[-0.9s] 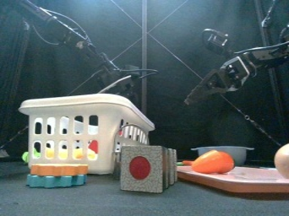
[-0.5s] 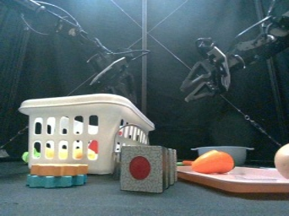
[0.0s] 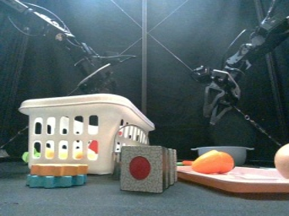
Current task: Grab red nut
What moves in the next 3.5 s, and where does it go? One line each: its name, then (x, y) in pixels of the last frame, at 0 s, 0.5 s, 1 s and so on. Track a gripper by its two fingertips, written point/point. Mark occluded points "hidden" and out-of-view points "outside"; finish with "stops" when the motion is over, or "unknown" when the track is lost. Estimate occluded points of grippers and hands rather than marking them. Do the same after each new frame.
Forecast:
robot's left gripper: (109, 105)/(120, 102) (110, 101)/(120, 94) (105, 107)/(115, 99) (103, 109)/(113, 102) (102, 110)/(112, 103) (101, 111)/(111, 105) (100, 112)/(110, 105) (100, 106)/(110, 99)
robot's right gripper: (206, 112)/(213, 120) (220, 130)/(227, 133) (219, 141)/(224, 142) (221, 153)/(226, 152) (225, 159)/(229, 158) (225, 161)/(229, 159) (228, 162)/(231, 160) (225, 152)/(228, 151)

